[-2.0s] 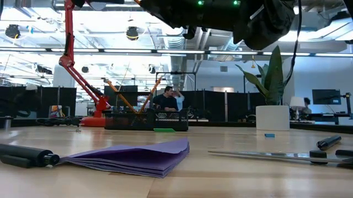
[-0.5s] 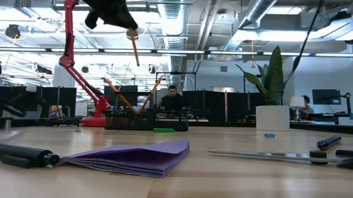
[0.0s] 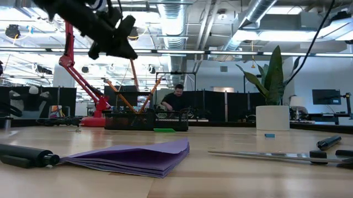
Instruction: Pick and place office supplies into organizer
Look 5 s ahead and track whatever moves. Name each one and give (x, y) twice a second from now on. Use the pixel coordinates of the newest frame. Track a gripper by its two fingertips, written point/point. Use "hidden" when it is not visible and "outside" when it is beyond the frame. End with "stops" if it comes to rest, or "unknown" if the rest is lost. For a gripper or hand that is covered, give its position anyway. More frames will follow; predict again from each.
orange pencil: (134, 74) (126, 95) (119, 93) (116, 90) stops
dark glossy pen: (329, 142) (329, 142) (329, 142) (329, 142) (329, 142) (329, 142) (329, 142) (328, 142) (322, 142) (316, 141) (277, 112)
robot's left gripper: (137, 58)/(137, 57) (128, 78)/(129, 77) (125, 81)/(130, 79) (132, 61)/(141, 58) (136, 56)/(144, 52) (141, 53)/(147, 46) (142, 48)/(147, 40) (141, 50)/(146, 42) (140, 52)/(145, 43) (140, 52)/(145, 44) (142, 50)/(147, 41)
robot's right gripper: outside (195, 1)/(199, 2) outside (224, 22)/(224, 25) (313, 68)/(303, 67) (328, 92)/(312, 92) (349, 118)/(315, 113) outside/(323, 136) (326, 153)/(303, 147) (319, 155)/(303, 151) (267, 132)/(267, 132)

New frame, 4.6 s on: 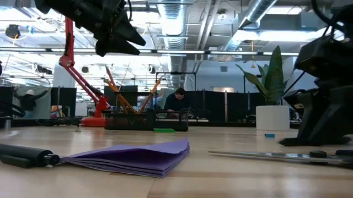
dark glossy pen: (314, 141) (268, 104) (221, 68) (172, 46) (133, 43) (131, 59) (130, 74) (129, 86) (128, 97) (128, 103) (128, 103)
robot's left gripper: (140, 52)/(145, 44) (143, 45)/(148, 35) (126, 0)/outside outside outside outside outside outside outside outside (102, 5)/outside
robot's right gripper: (314, 154)/(304, 152) (255, 122)/(255, 122) (209, 68)/(209, 68) (171, 19)/(171, 19) (124, 40)/(125, 40) (121, 54)/(121, 54) (125, 68)/(125, 68) (125, 82)/(125, 82) (121, 83)/(126, 86) (115, 40)/(121, 46) outside

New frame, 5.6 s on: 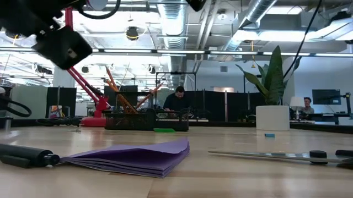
black click pen: (23, 156) (23, 156) (23, 156) (24, 156) (24, 156) (24, 156) (36, 152) (49, 115) (62, 88) (79, 80) (95, 71)
purple sticky note pad: (131, 157) (131, 157) (131, 157) (131, 157) (131, 157) (131, 157) (151, 151) (164, 147) stops
robot's left gripper: (62, 59)/(31, 34) (51, 127)/(10, 115) (26, 142)/outside (40, 170)/outside (15, 176)/outside outside outside (40, 126)/(38, 126) (79, 58)/(78, 58) (92, 67)/(91, 67) (104, 71)/(103, 71)
robot's right gripper: outside outside outside outside outside/(174, 2) outside/(175, 3) outside/(175, 3) outside (138, 34)/(137, 38) (136, 43)/(137, 44) (110, 61)/(116, 59)

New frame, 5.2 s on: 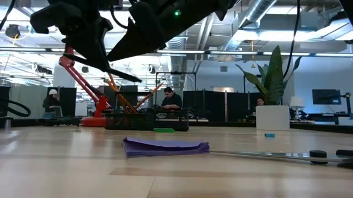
black click pen: (102, 68) (101, 51) (101, 44) (103, 49) (105, 54) (108, 53) (110, 53) (116, 57) (135, 67) (136, 65) (132, 75)
robot's left gripper: (107, 69)/(107, 69) (108, 48)/(108, 48) (106, 45)/(105, 45) (108, 57)/(107, 57) (111, 56)/(110, 56) (111, 55)/(111, 55) (115, 55)/(115, 55) (120, 56)/(118, 57) (120, 41)/(122, 42) (109, 17)/(115, 13) (110, 15)/(115, 12)
robot's right gripper: (111, 61)/(118, 60) (122, 72)/(127, 71) (113, 61)/(120, 60) (109, 52)/(112, 52) (111, 54)/(115, 54) (115, 65)/(121, 63) (113, 60)/(117, 59) (118, 65)/(119, 64) (131, 72)/(133, 72) (129, 62)/(130, 63) (124, 73)/(125, 74)

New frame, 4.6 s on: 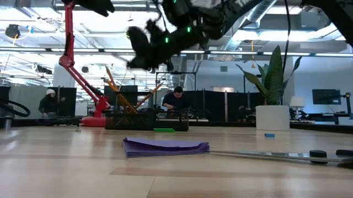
orange pencil: (116, 90) (116, 90) (116, 90) (122, 94) stops
black click pen: (136, 64) (131, 77) (129, 83) (134, 102) stops
robot's left gripper: (109, 16)/(114, 12) (110, 15)/(115, 12) (110, 15)/(114, 12) (110, 15)/(114, 12) (108, 21)/(112, 17) (102, 42)/(104, 39) (86, 47)/(86, 47) (73, 38)/(73, 38) (83, 31)/(83, 31) (84, 27)/(84, 27) (85, 27)/(85, 27)
robot's right gripper: (129, 67)/(129, 67) (125, 79)/(126, 79) (124, 85)/(126, 86) (119, 83)/(126, 86) (120, 48)/(126, 54) (184, 29)/(183, 38) (223, 40)/(223, 40) (258, 18)/(258, 18) (264, 45)/(264, 45) (253, 58)/(253, 58) (242, 75)/(243, 76)

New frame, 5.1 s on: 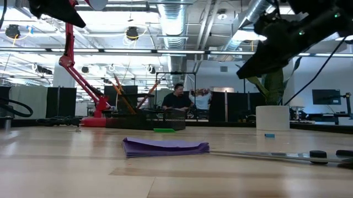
orange pencil: (124, 95) (124, 95) (124, 95) (124, 95) (124, 95) (125, 92) (139, 95) (146, 96) stops
orange pencil with eraser: (126, 101) (126, 101) (126, 101) (126, 101) (126, 101) (127, 99) (141, 101) (147, 101) stops
orange pencil with eraser: (146, 98) (146, 98) (146, 98) (146, 98) (146, 98) (148, 97) (160, 101) (168, 100) (171, 99) stops
dark glossy pen: (130, 104) (130, 104) (130, 104) (130, 104) (130, 104) (131, 102) (144, 104) (151, 105) stops
black click pen: (135, 105) (135, 105) (135, 105) (135, 105) (135, 105) (136, 103) (149, 105) (155, 106) stops
black mesh desk organizer: (145, 115) (145, 115) (145, 115) (145, 115) (145, 115) (148, 115) (161, 116) (168, 117) stops
robot's left gripper: (85, 27)/(85, 27) (83, 28)/(83, 28) (84, 28)/(84, 28) (83, 29)/(83, 29) (82, 30)/(82, 30) (81, 31)/(81, 31) (80, 32)/(80, 32) (80, 32)/(80, 32) (80, 32)/(80, 32) (83, 34)/(84, 33) (89, 37)/(92, 33)
robot's right gripper: (237, 75)/(238, 77) (222, 92)/(223, 95) (174, 79)/(177, 80) (154, 98)/(154, 98) (162, 108)/(162, 108) (170, 116)/(170, 116) (186, 122)/(186, 122) (201, 115)/(201, 115) (201, 89)/(201, 89) (204, 46)/(204, 46) (243, 18)/(243, 18)

